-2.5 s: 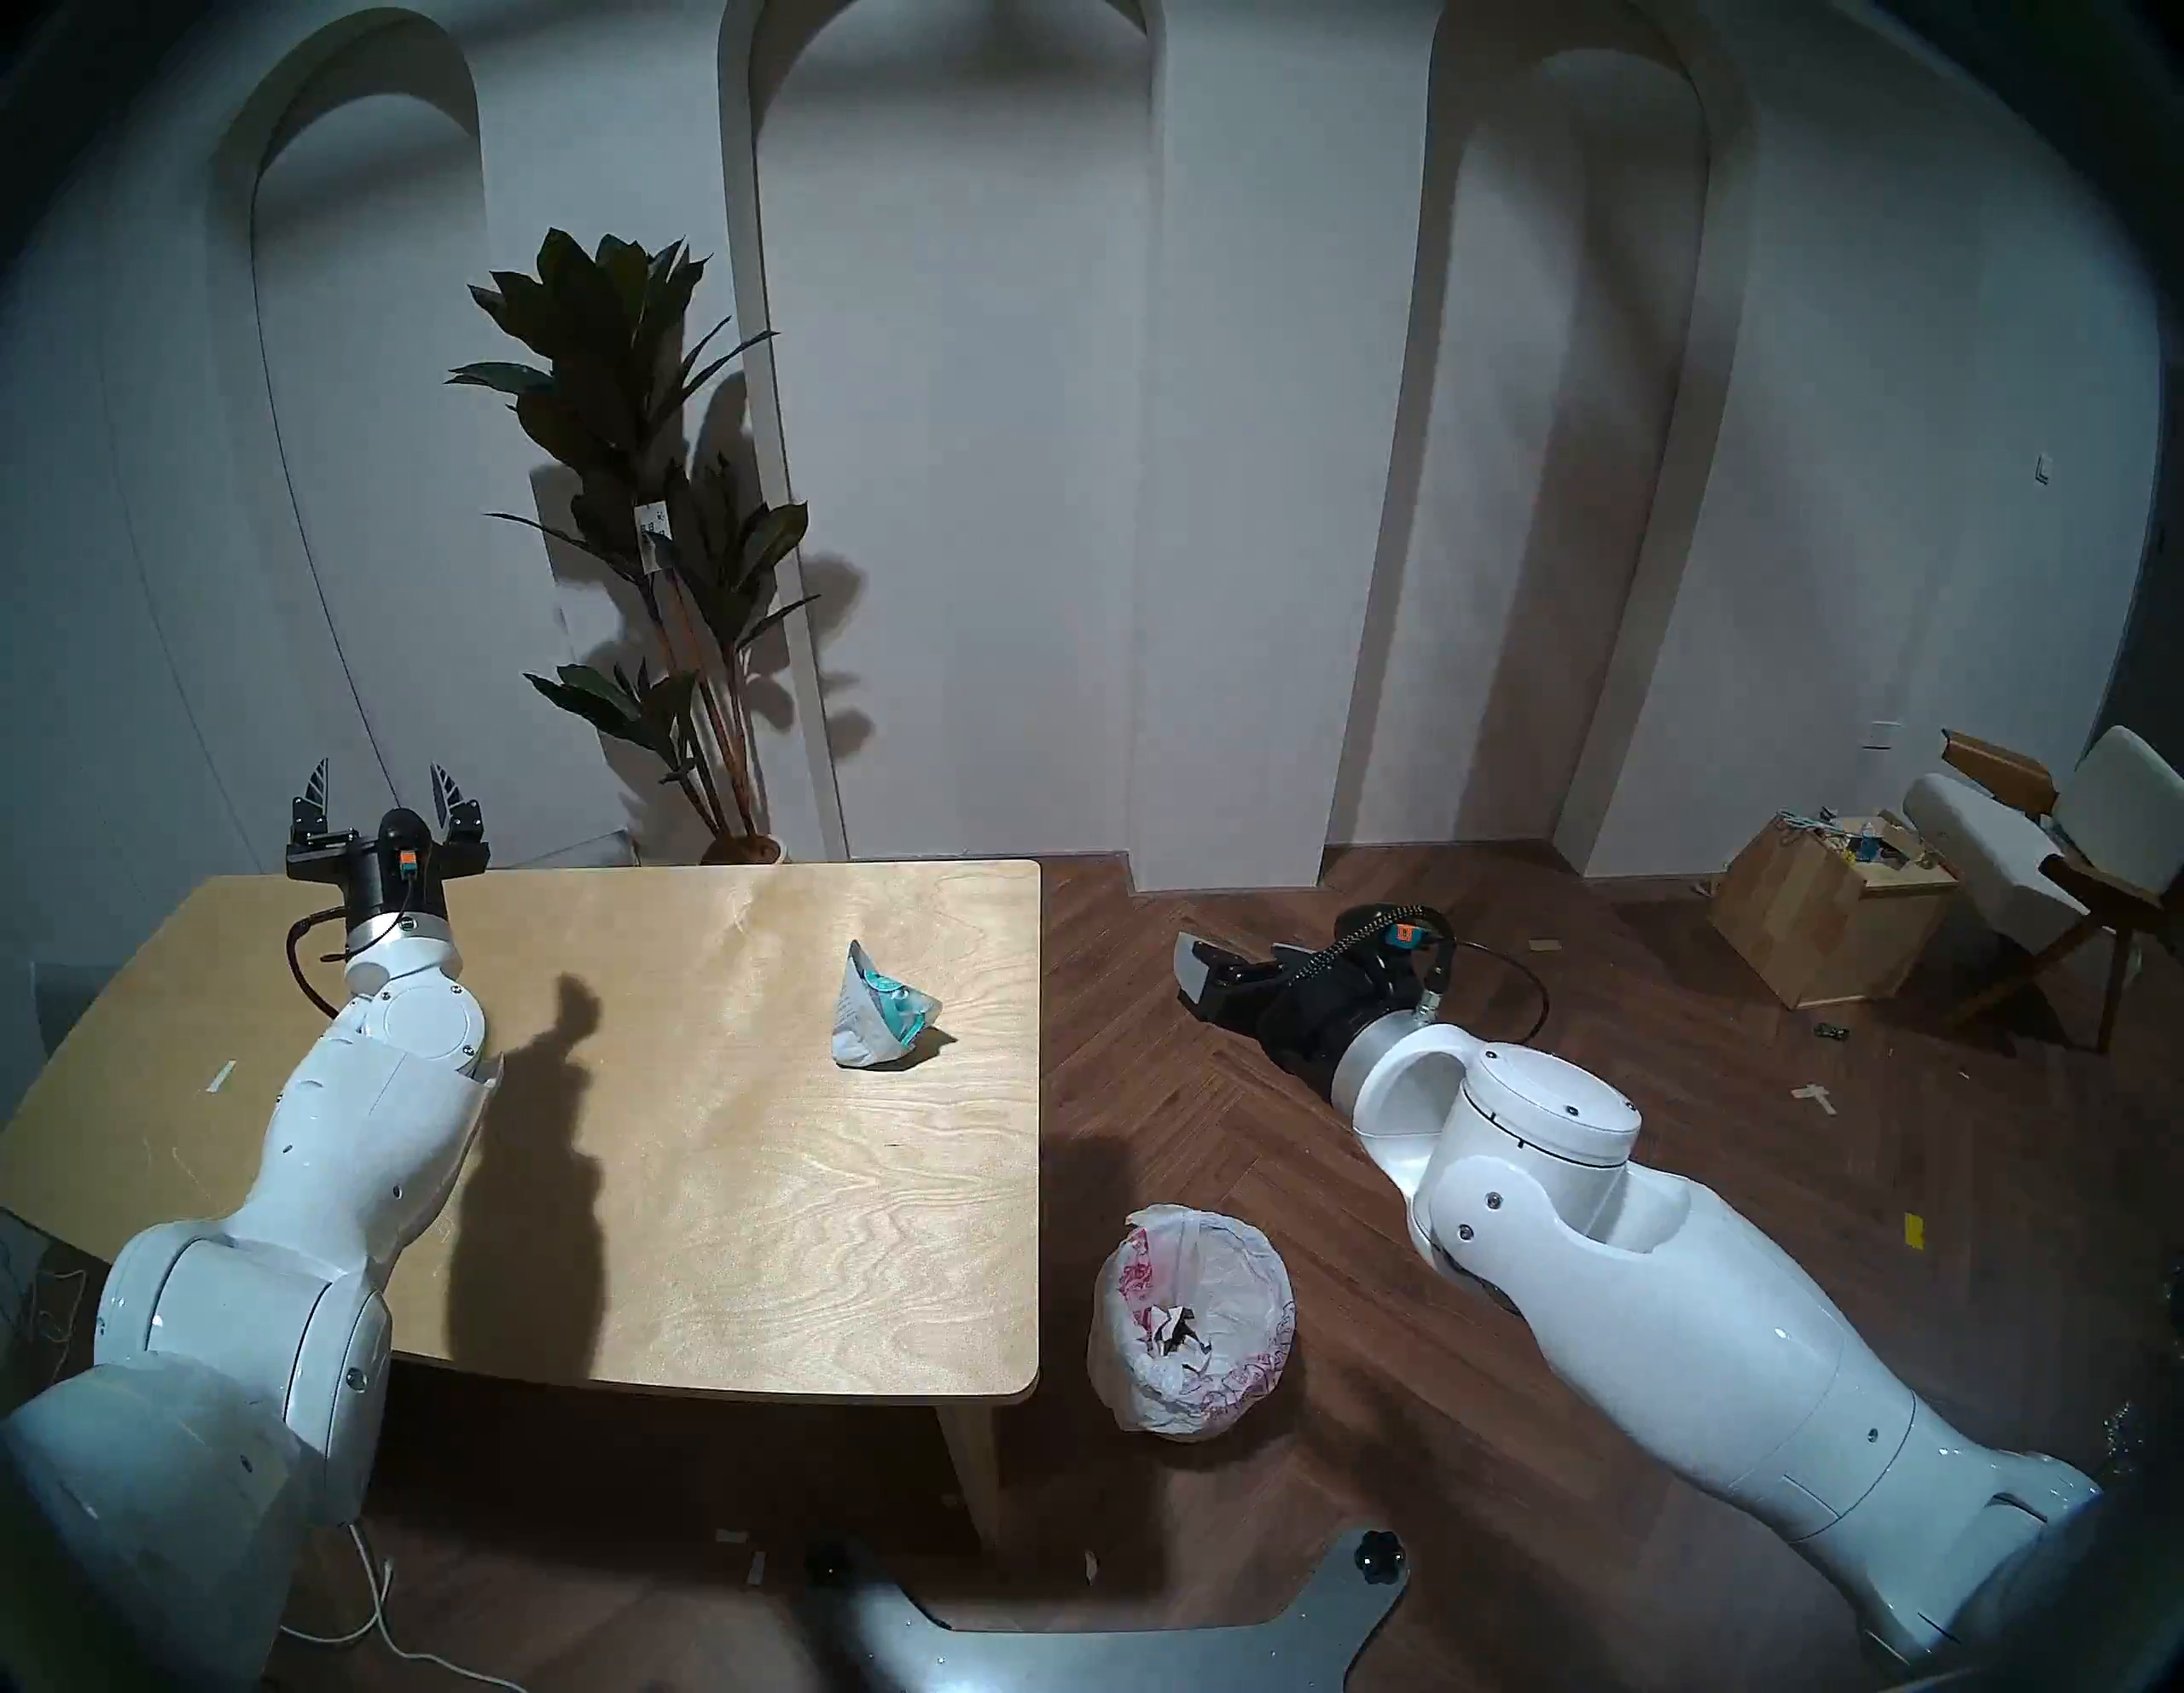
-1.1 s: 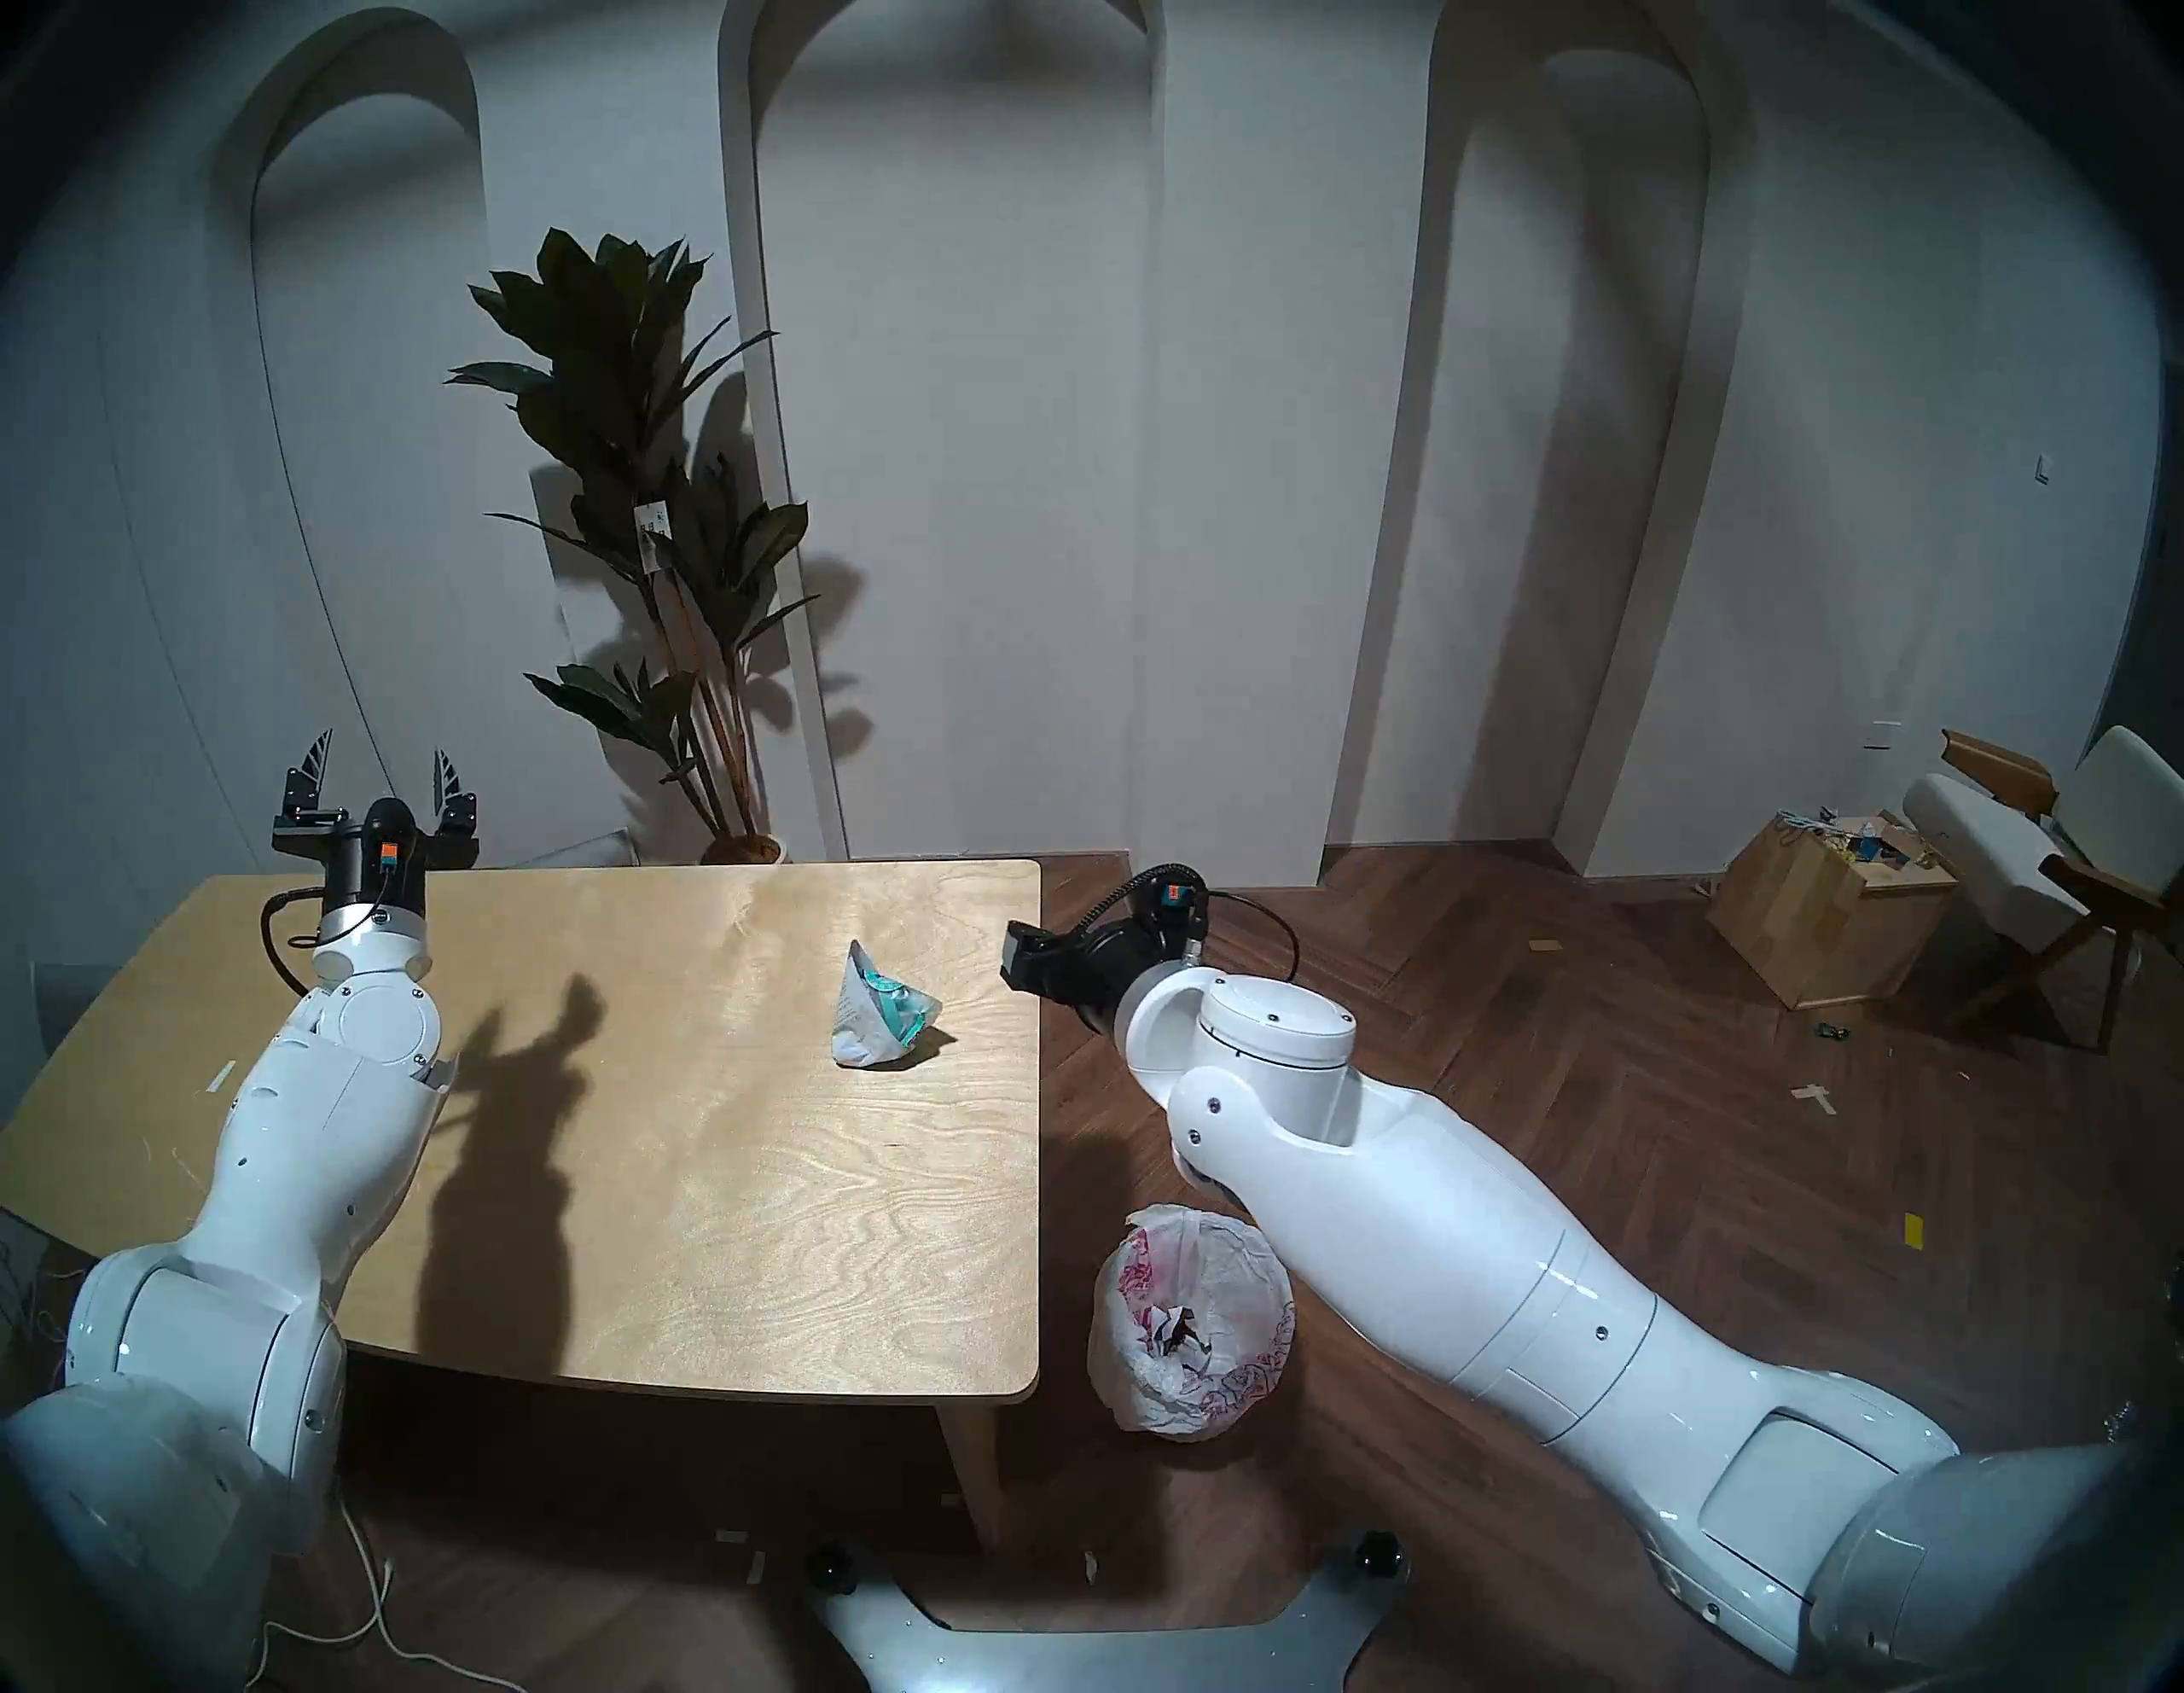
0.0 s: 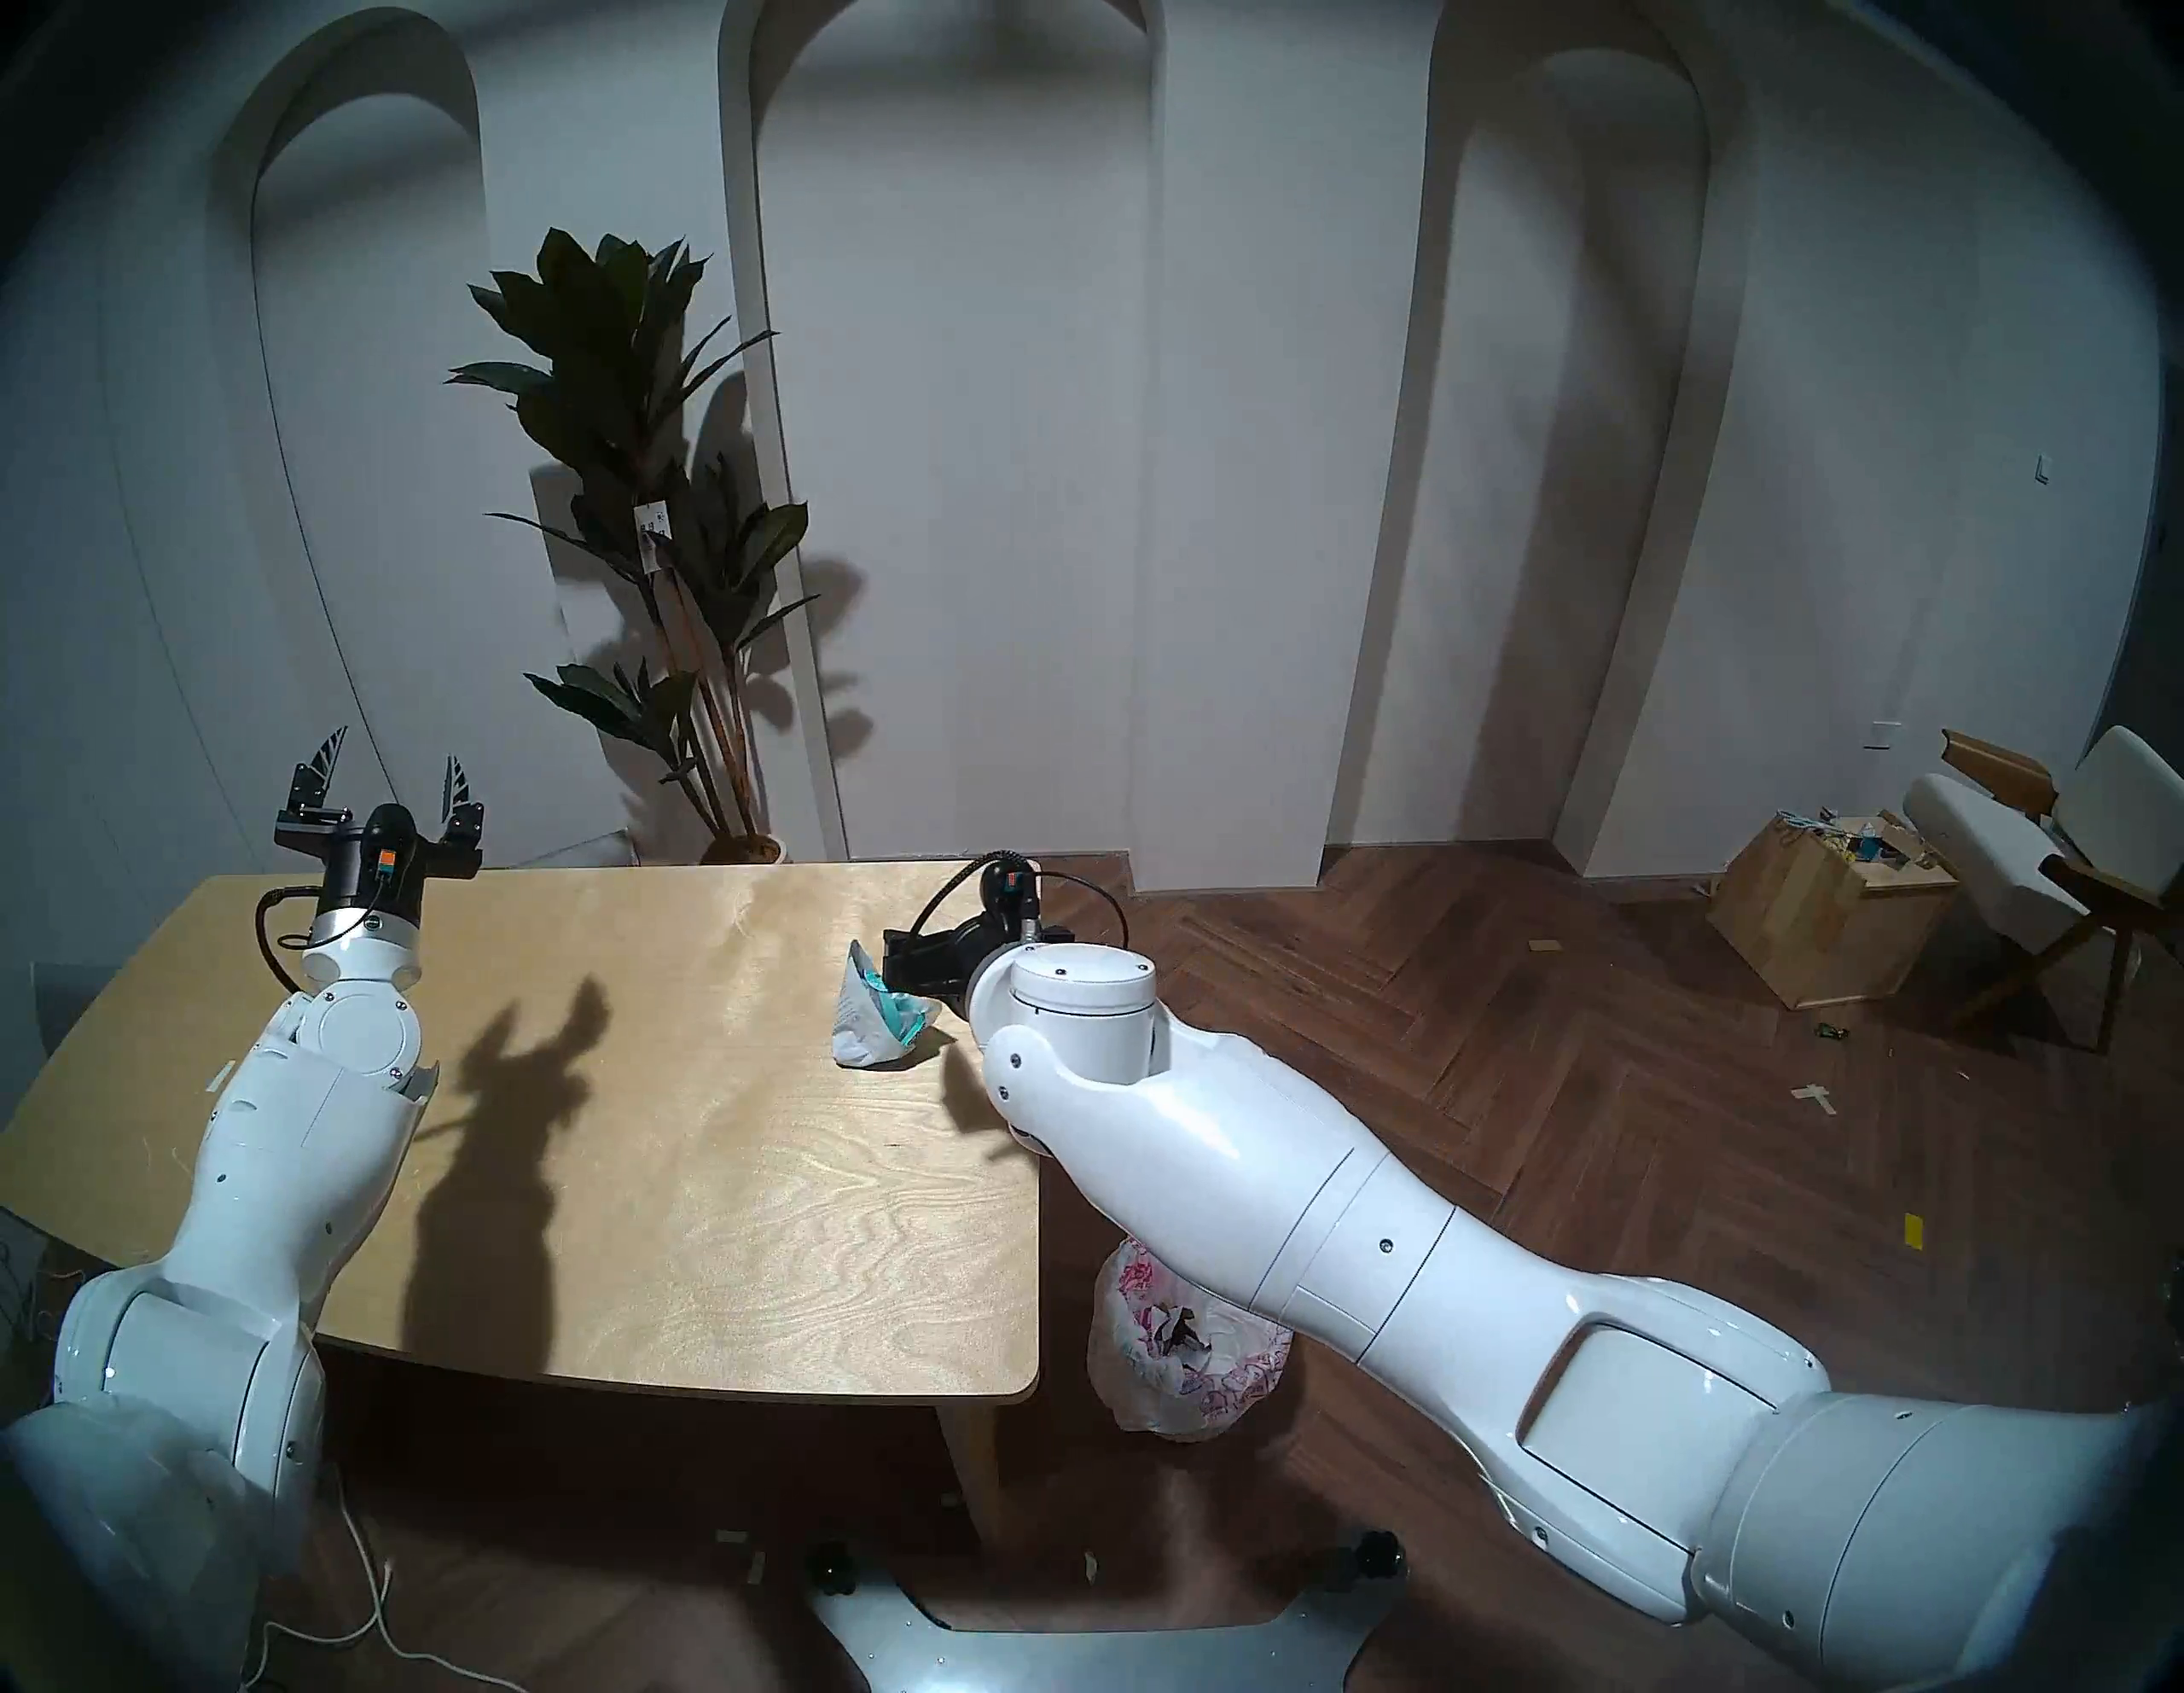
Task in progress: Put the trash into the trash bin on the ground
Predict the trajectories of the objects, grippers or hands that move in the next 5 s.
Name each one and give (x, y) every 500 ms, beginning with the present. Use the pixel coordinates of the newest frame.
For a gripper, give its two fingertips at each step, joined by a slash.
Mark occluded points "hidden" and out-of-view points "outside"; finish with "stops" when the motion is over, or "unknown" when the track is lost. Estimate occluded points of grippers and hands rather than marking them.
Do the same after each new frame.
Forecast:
crumpled white and teal wrapper: (877, 1014) (877, 1014) (877, 1014) (875, 1014) (865, 1012) (852, 1008) (845, 1007) (842, 1007) (838, 1007) stops
robot's left gripper: (321, 730)/(424, 756) (325, 729)/(428, 756) (329, 729)/(432, 758) (334, 729)/(437, 759) (339, 731)/(442, 763) (345, 734)/(449, 767) (351, 736)/(454, 771) (357, 739)/(460, 775) (361, 736)/(464, 774) stops
robot's right gripper: (980, 939)/(887, 942) (961, 940)/(868, 947) (951, 944)/(859, 954) (945, 962)/(855, 976) (932, 972)/(843, 988) (918, 974)/(829, 992) (904, 978)/(815, 998) (893, 982)/(804, 1003) (889, 978)/(800, 999) (900, 961)/(810, 973) (889, 962)/(799, 967)

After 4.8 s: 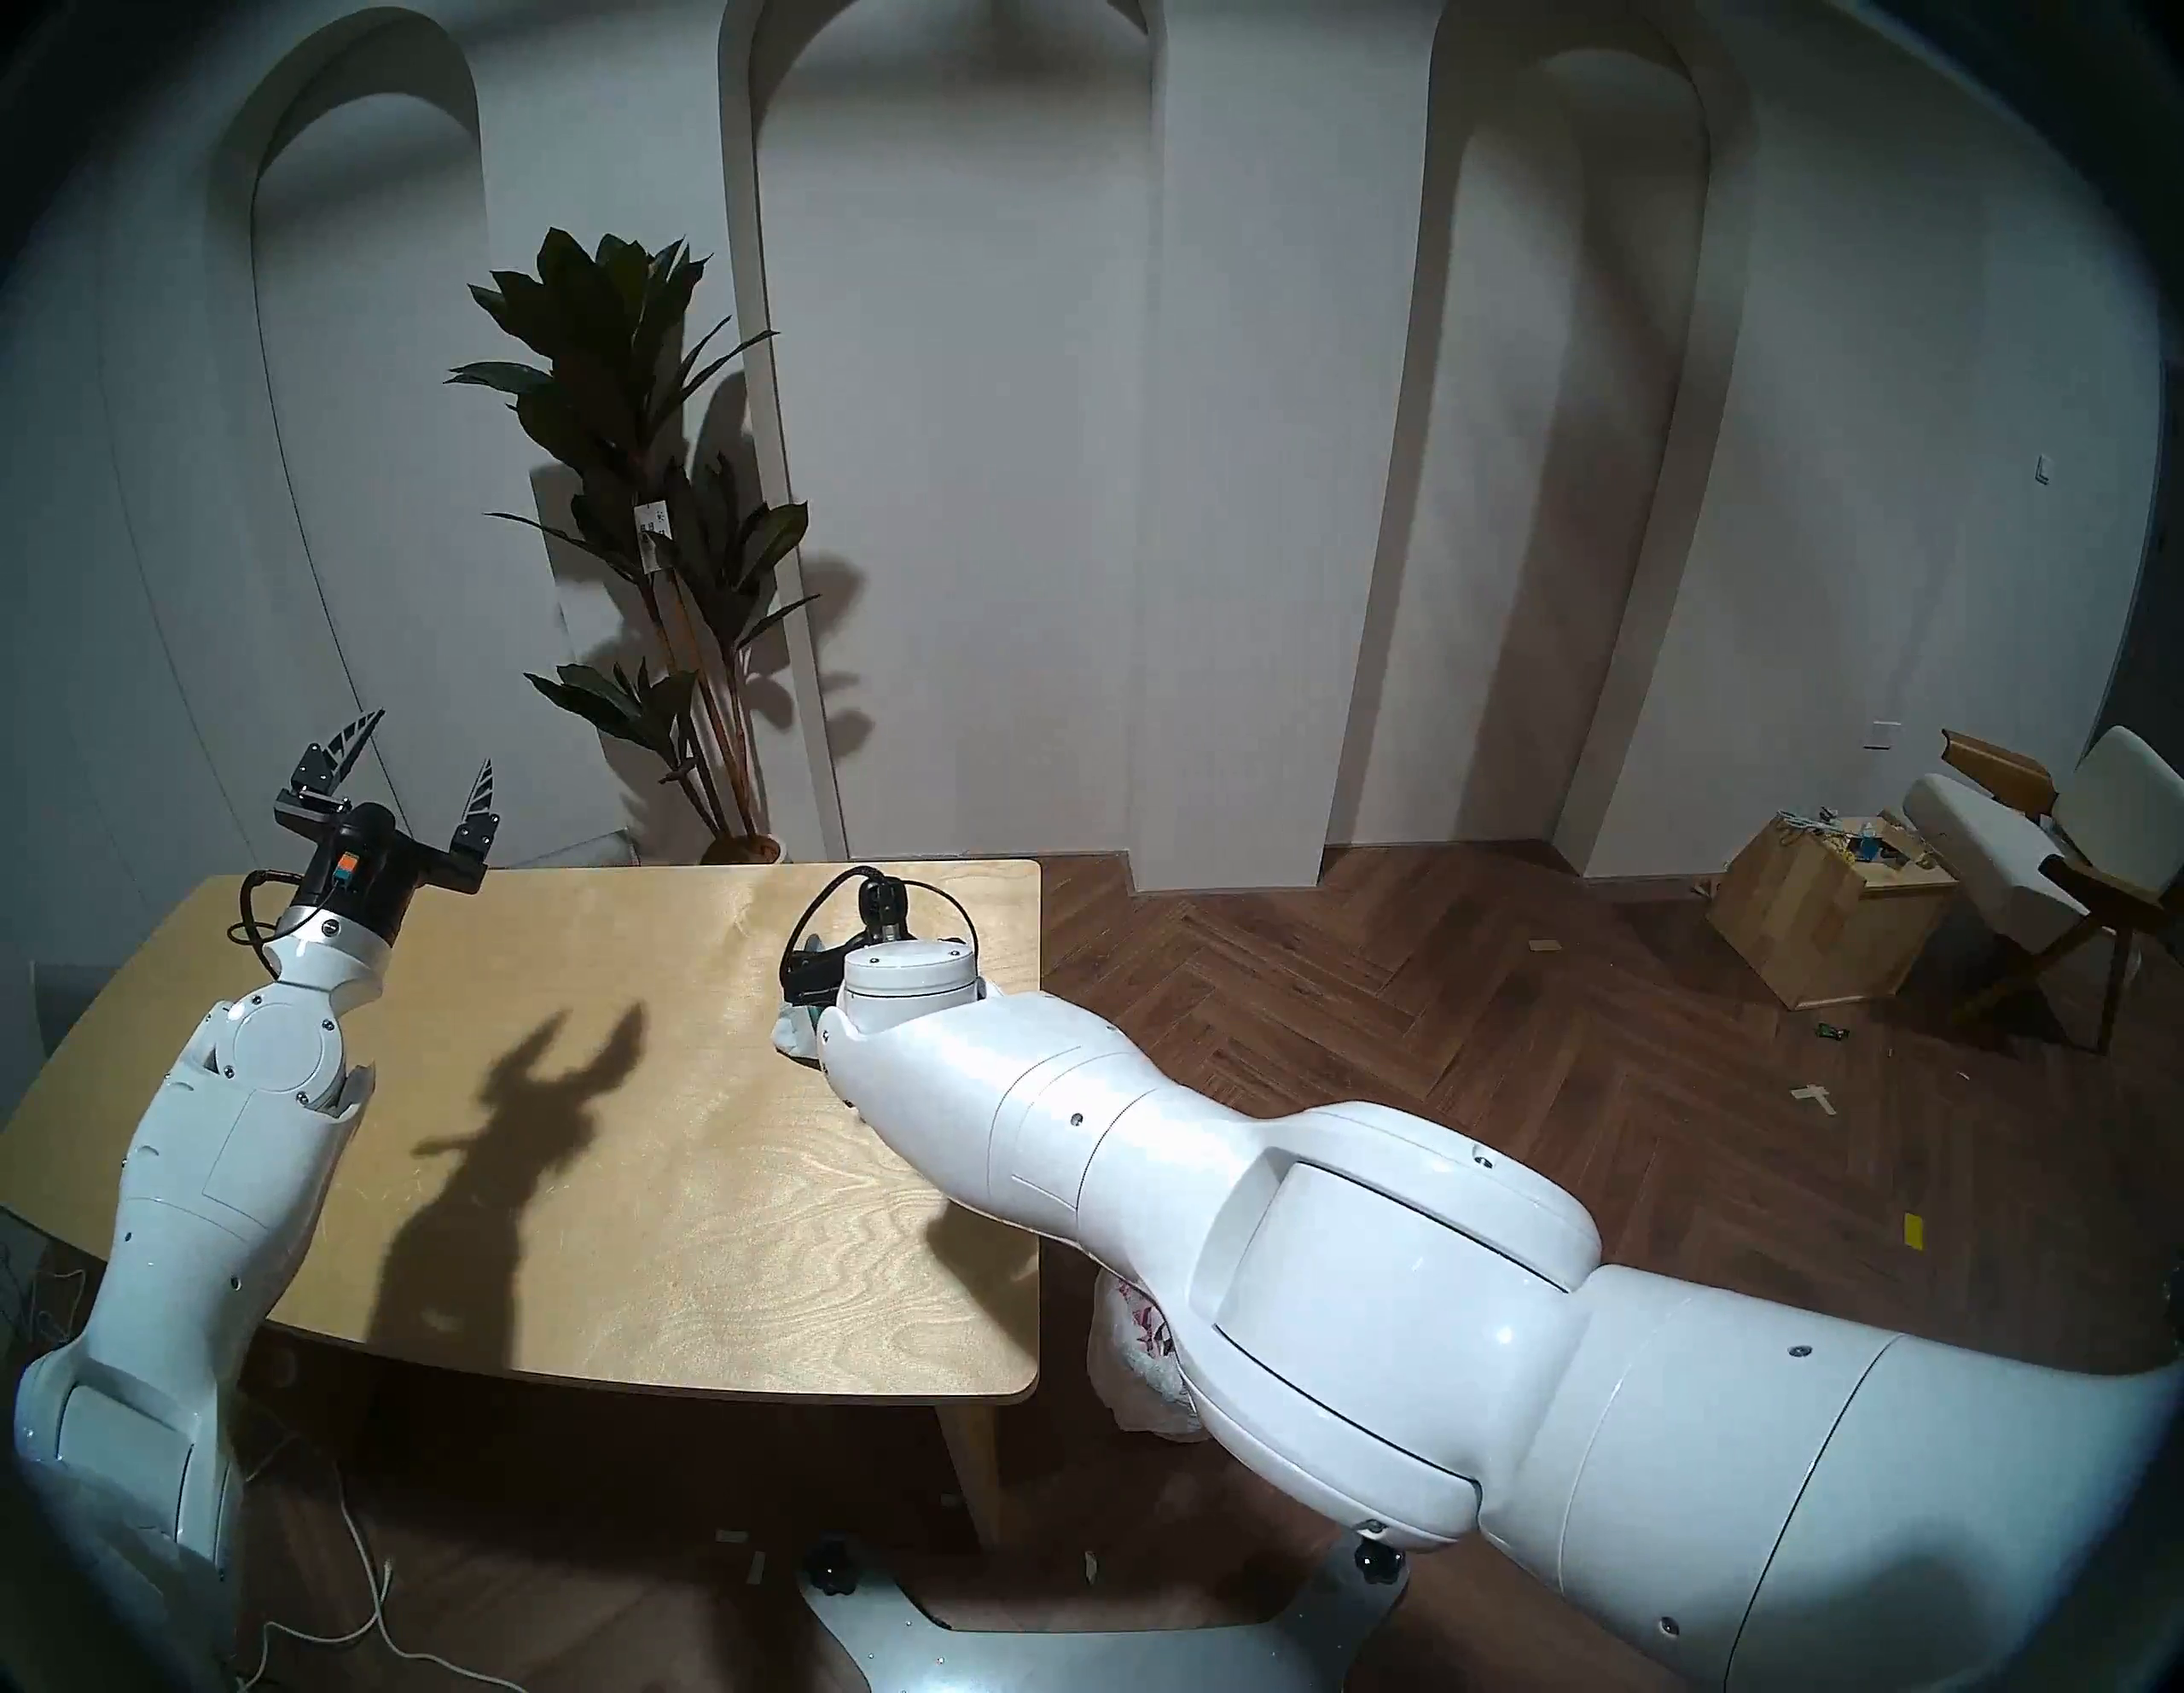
crumpled white and teal wrapper: (822, 1007) (819, 1007) (819, 1007) (819, 1010) (819, 1013) (819, 1014) (819, 965) (871, 907) (958, 865) (1044, 823) (1095, 876)
robot's left gripper: (361, 716)/(465, 759) (367, 725)/(471, 770) (372, 736)/(476, 782) (375, 744)/(478, 791) (376, 744)/(479, 791) (375, 739)/(479, 785) (369, 729)/(474, 774) (360, 723)/(467, 767) (355, 756)/(462, 797) (355, 779)/(461, 818) (355, 789)/(461, 825)
robot's right gripper: (892, 958)/(803, 965) (884, 964)/(794, 966) (876, 973)/(785, 974) (870, 987)/(780, 991) (864, 991)/(773, 999) (824, 1005)/(821, 1006) (822, 946)/(818, 946) (862, 855)/(859, 855) (989, 803)/(986, 802) (1062, 830)/(1059, 829) (1129, 854)/(1126, 853)

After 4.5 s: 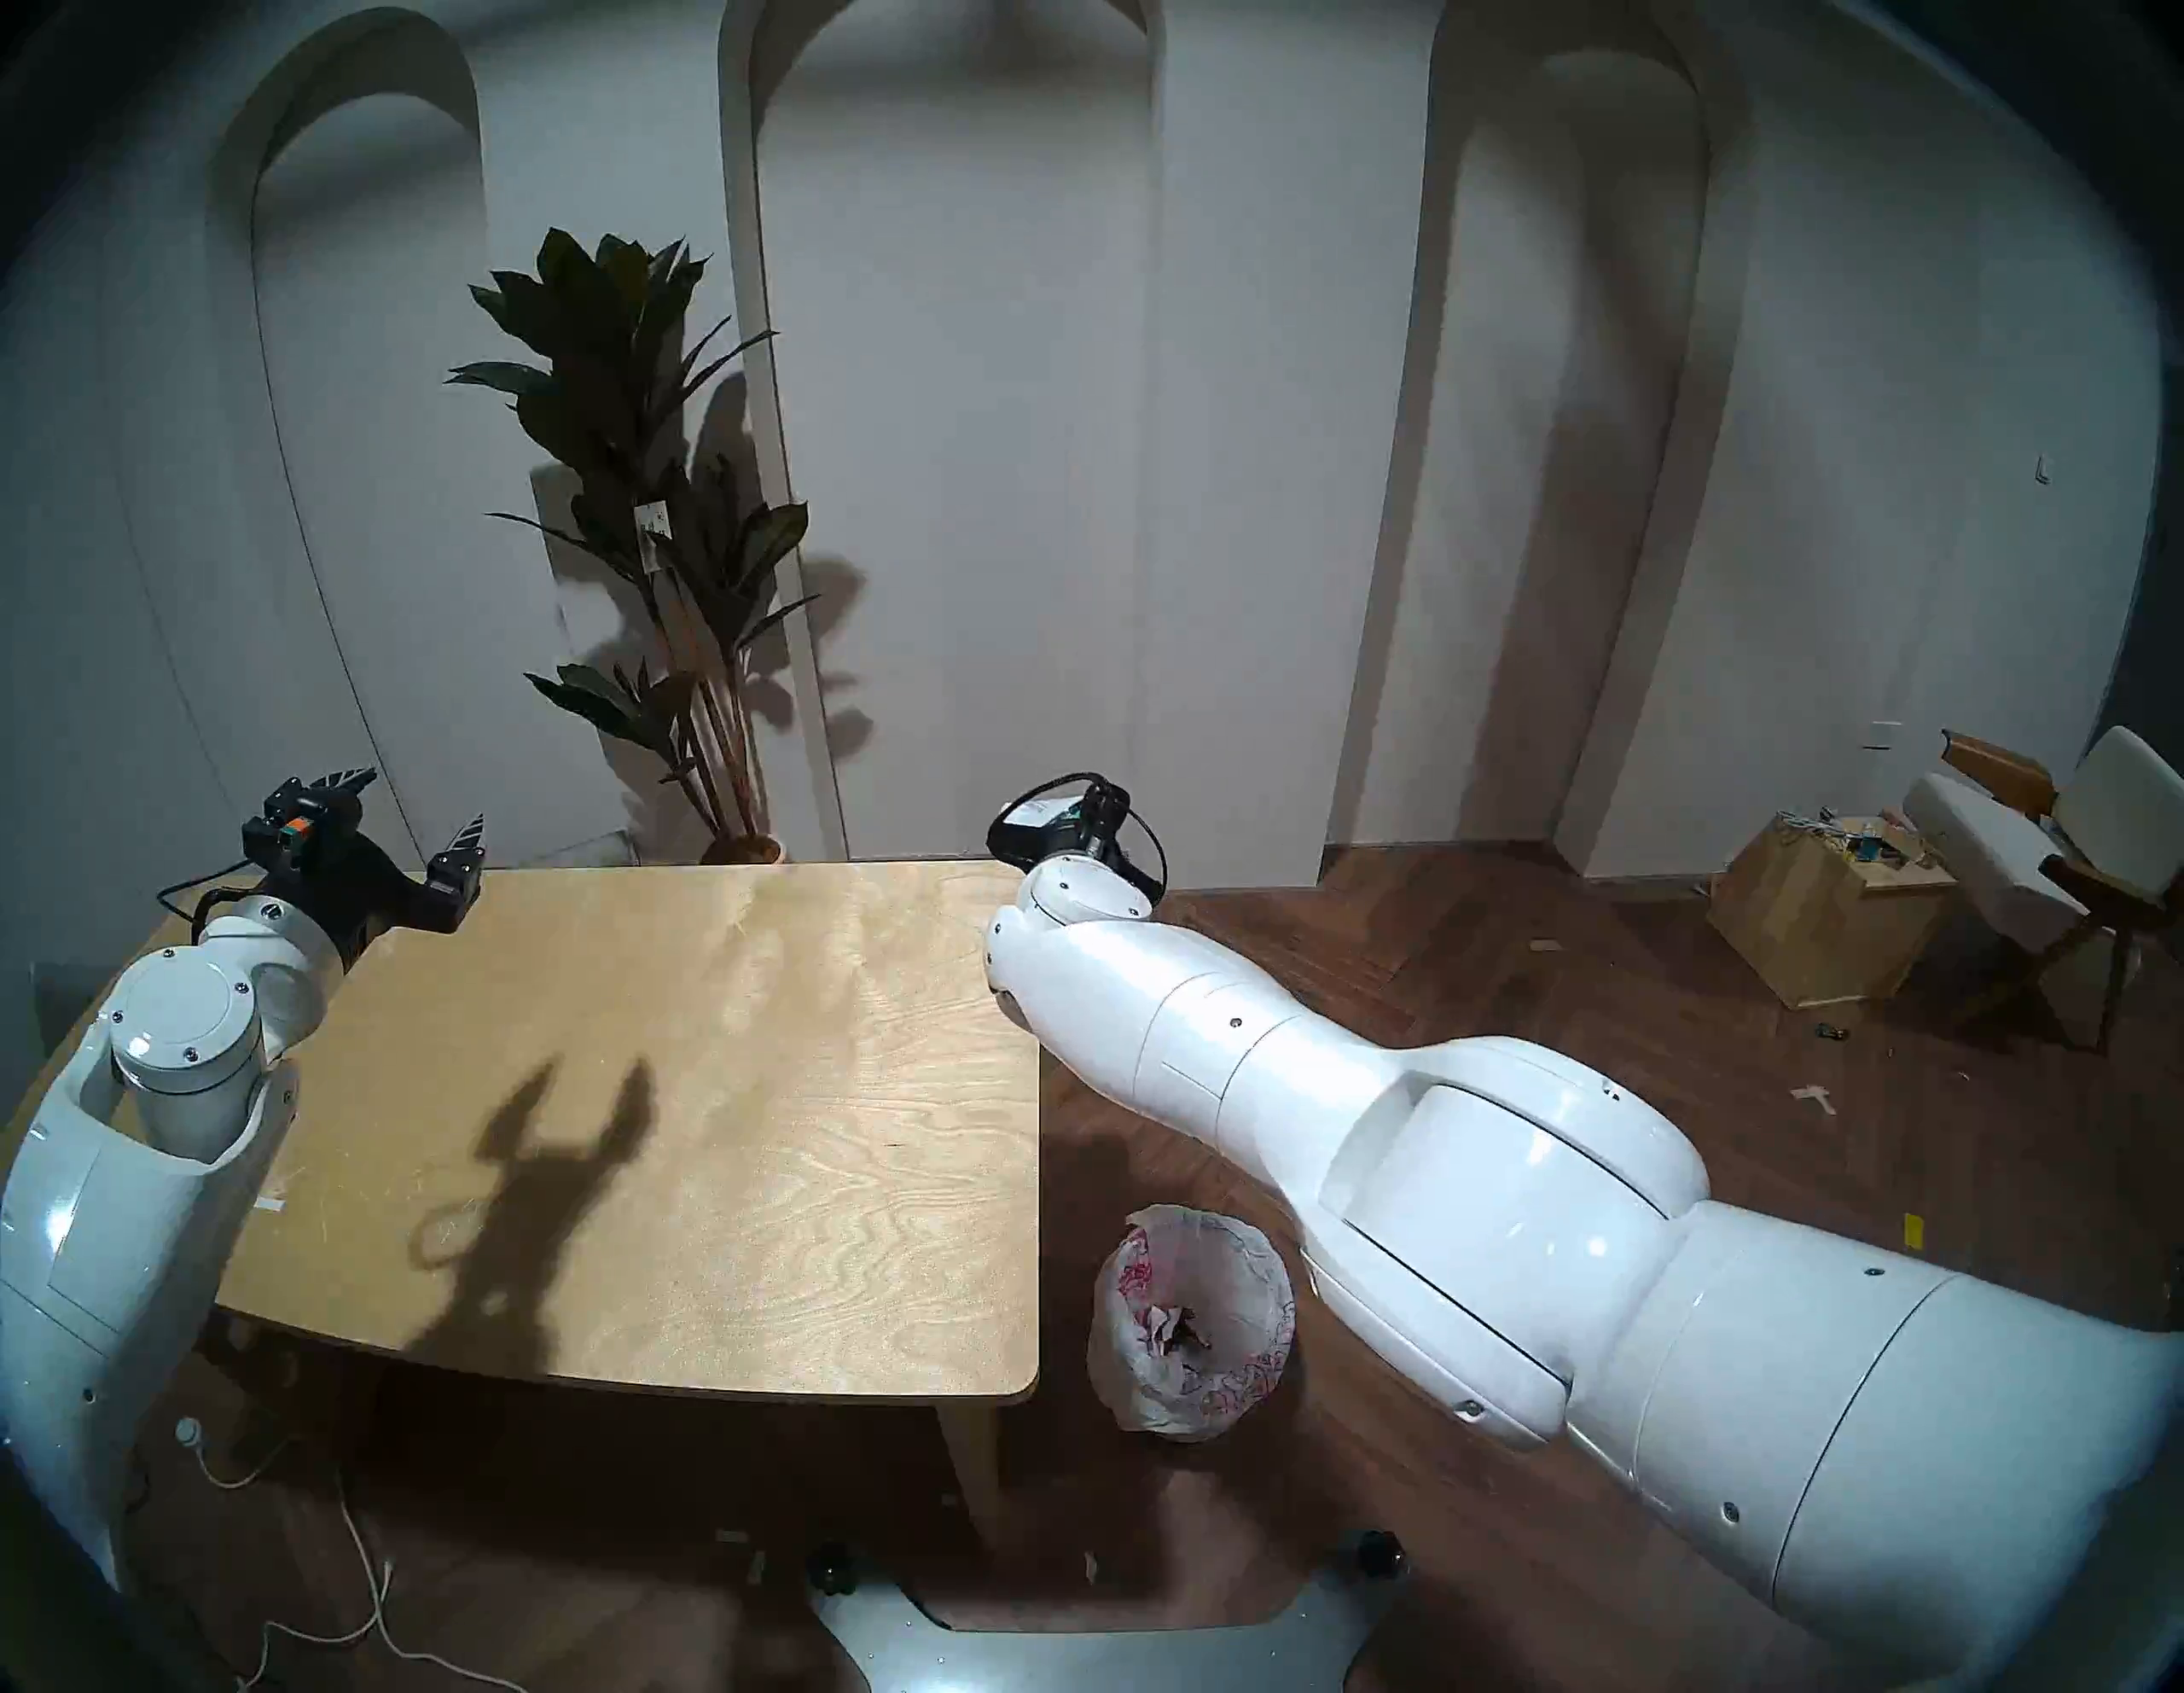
crumpled white and teal wrapper: (1044, 823) (1095, 876) (1147, 930) (1198, 983) (1213, 1036) (1229, 1089) hidden hidden hidden hidden hidden
robot's left gripper: (355, 779)/(461, 818) (355, 789)/(461, 825) (355, 799)/(461, 834) (355, 808)/(462, 842) (354, 809)/(460, 841) (345, 799)/(453, 832) (333, 803)/(442, 838) (321, 817)/(430, 853) stops
robot's right gripper: (1062, 830)/(1059, 829) (1129, 854)/(1126, 853) (1183, 920)/(1180, 918) (1226, 992)/(1224, 991) (1258, 1067)/(1255, 1066) (1262, 1099)/(1259, 1098) (1290, 1111)/(1287, 1110) (1307, 1129)/(1304, 1128) (1280, 1130)/(1278, 1129) (1248, 1104)/(1245, 1103) (1244, 1098)/(1242, 1098)

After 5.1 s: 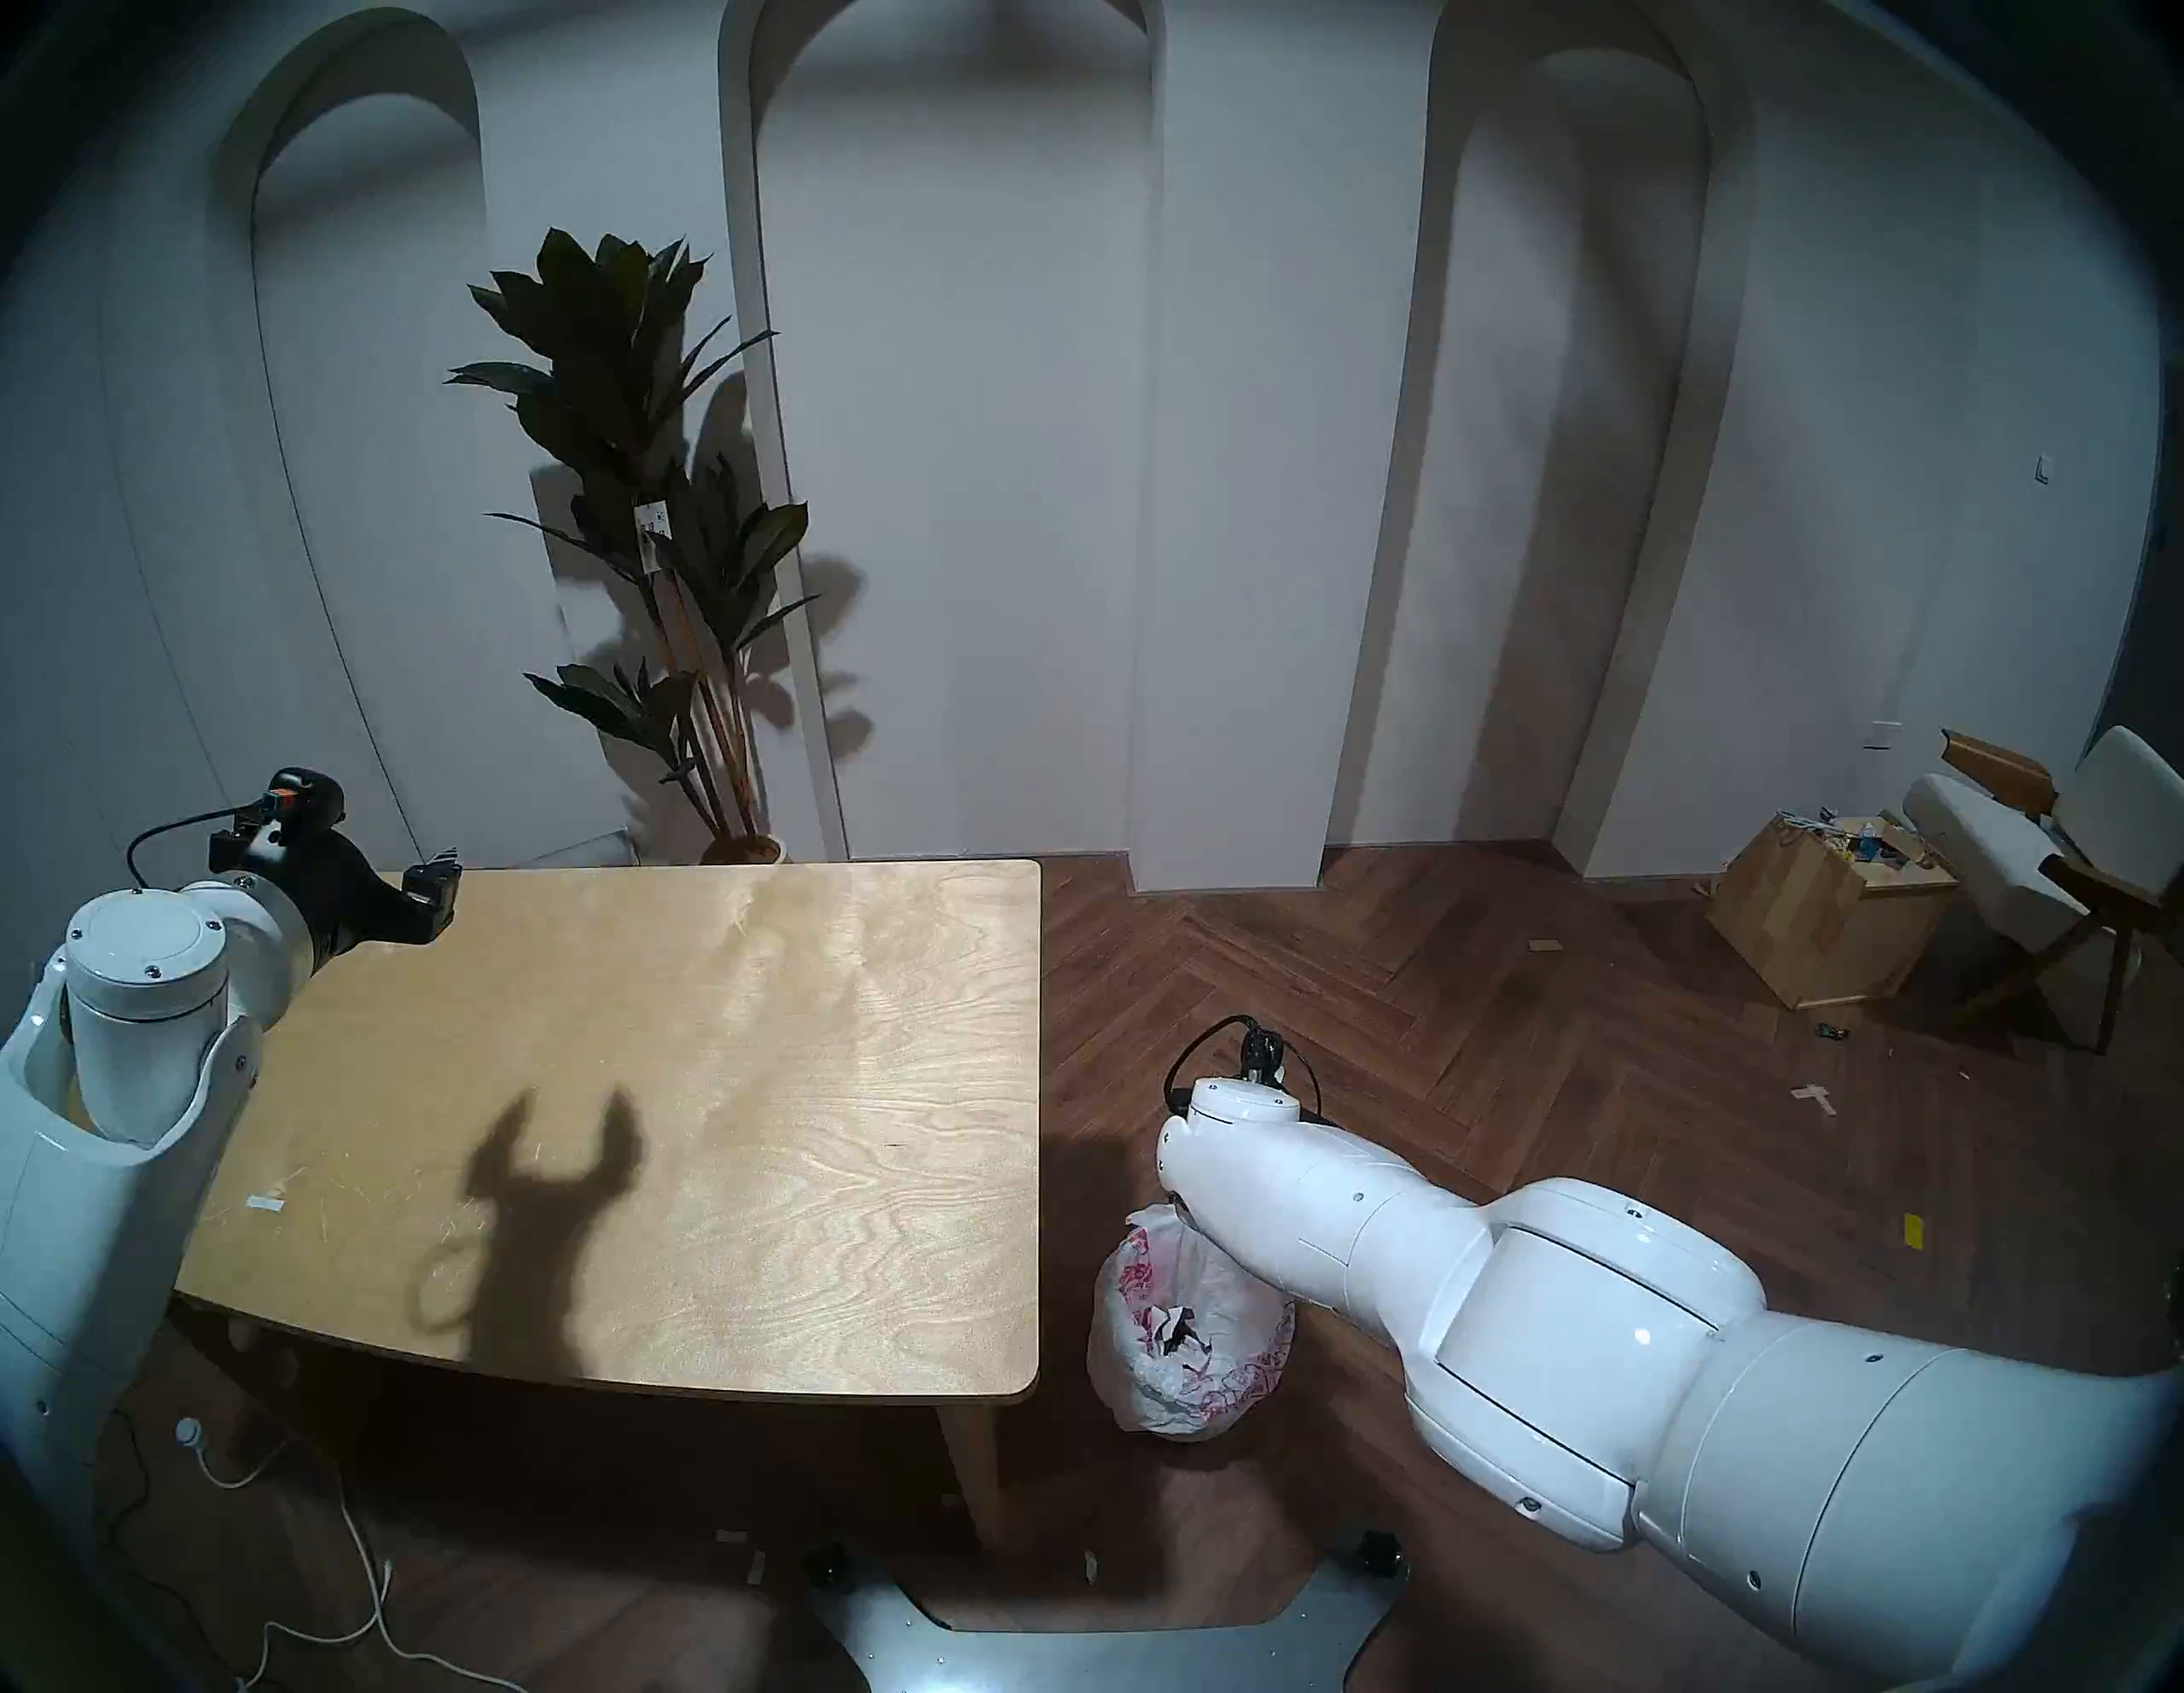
robot's right gripper: (1245, 1099)/(1242, 1098) (1244, 1095)/(1241, 1095) (1229, 1086)/(1226, 1086) (1238, 1089)/(1222, 1086) (1299, 1096)/(1225, 1074) (1352, 973)/(1283, 937) (1351, 881)/(1281, 846) (1355, 851)/(1284, 816) (1305, 857)/(1233, 826) (1243, 923)/(1171, 896) (1215, 898)/(1142, 871)

